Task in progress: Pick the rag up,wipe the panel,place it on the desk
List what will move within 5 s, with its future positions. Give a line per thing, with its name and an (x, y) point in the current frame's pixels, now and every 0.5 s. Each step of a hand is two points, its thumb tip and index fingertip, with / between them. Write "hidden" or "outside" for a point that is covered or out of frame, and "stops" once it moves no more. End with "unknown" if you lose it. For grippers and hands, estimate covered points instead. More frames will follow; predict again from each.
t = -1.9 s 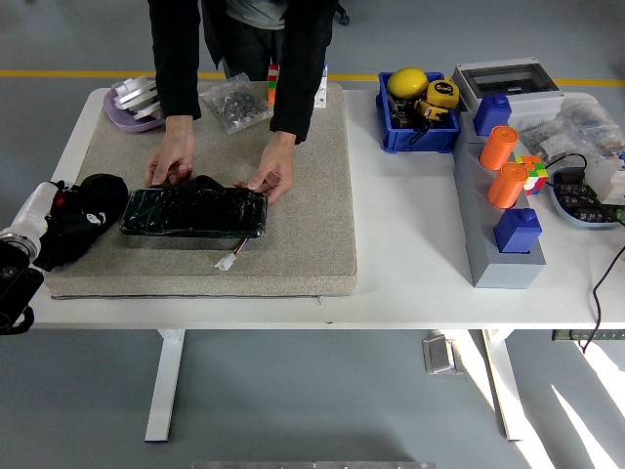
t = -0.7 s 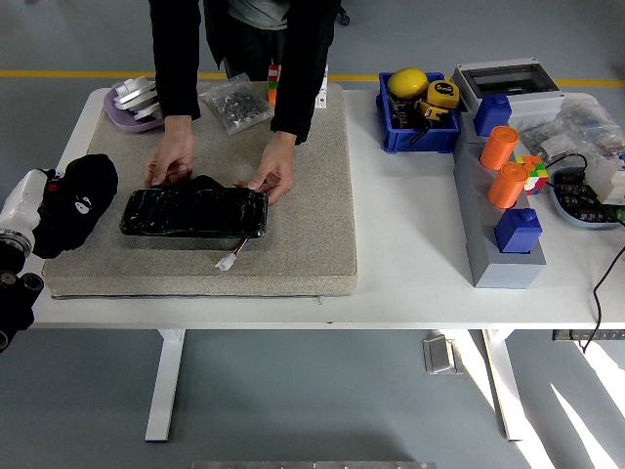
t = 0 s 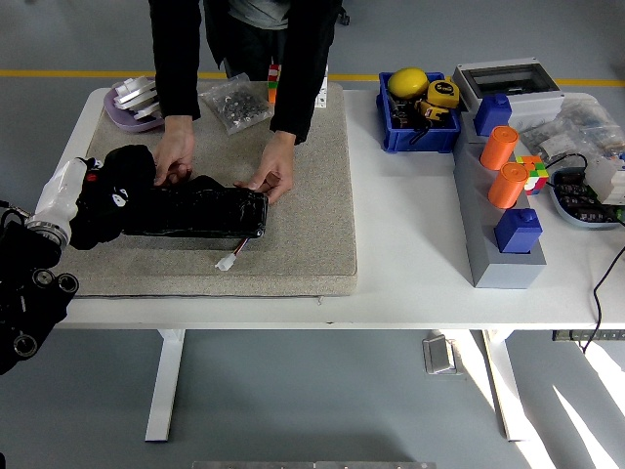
black cloth rag: (110, 196) (149, 198) (201, 205) (246, 216) (242, 214) (204, 205) (159, 199) (123, 199) (118, 197) (151, 197) (207, 204)
white five-fingered robot hand: (108, 172)/(103, 165) (150, 174)/(144, 167) (204, 180)/(199, 173) (253, 189)/(249, 182) (249, 187)/(245, 180) (206, 180)/(202, 172) (158, 176)/(152, 169) (119, 176)/(113, 169) (114, 174)/(107, 167) (150, 174)/(144, 167) (210, 178)/(205, 172)

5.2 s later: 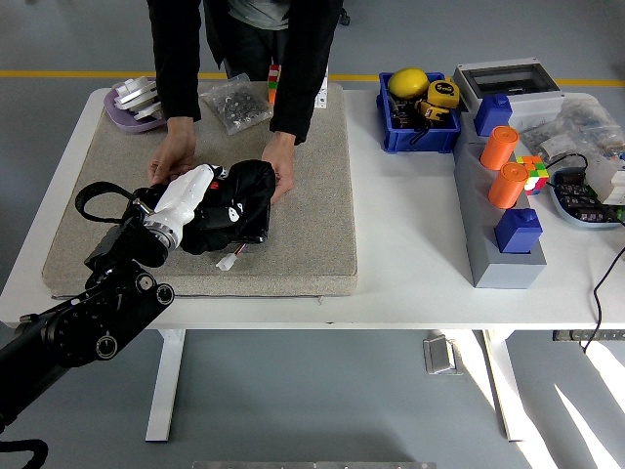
black cloth rag: (228, 207) (255, 219) (234, 209) (187, 197) (134, 192) (106, 196) (135, 194) (191, 196) (236, 204) (237, 205) (207, 196)
white five-fingered robot hand: (231, 181)/(228, 174) (263, 192)/(259, 186) (238, 183)/(234, 176) (189, 173)/(183, 166) (132, 169)/(125, 161) (102, 173)/(95, 165) (133, 168)/(127, 161) (192, 170)/(186, 164) (241, 176)/(237, 169) (242, 178)/(238, 171) (210, 169)/(205, 162)
human hand on the left: (156, 184)/(150, 186) (151, 183)/(147, 186) (151, 184)/(147, 186) (154, 184)/(149, 187) (162, 183)/(156, 186) (182, 181)/(165, 187) (206, 162)/(191, 172) (247, 95)/(231, 115) (266, 22)/(260, 44) (256, 5)/(248, 14) outside
human hand on the right: (252, 189)/(271, 202) (251, 189)/(270, 202) (249, 189)/(269, 203) (248, 190)/(267, 203) (249, 189)/(268, 203) (248, 187)/(267, 199) (270, 115)/(276, 138) outside outside outside outside

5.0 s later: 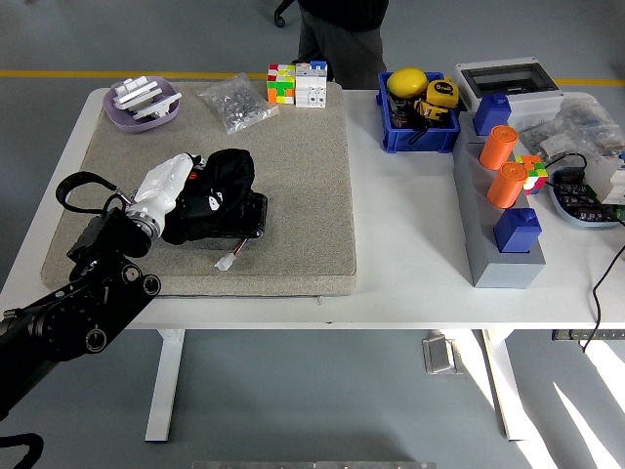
black cloth rag: (207, 196) (163, 189) (123, 187) (95, 186) (76, 195) (75, 209) (79, 214) stops
white five-fingered robot hand: (210, 169)/(205, 162) (165, 163)/(159, 156) (122, 161)/(115, 154) (91, 162)/(84, 155) (71, 172)/(64, 165) (72, 185)/(66, 178) (77, 184)/(73, 181) (72, 162)/(61, 173) (66, 157)/(36, 160) (44, 163)/(35, 153) (37, 159)/(34, 147)

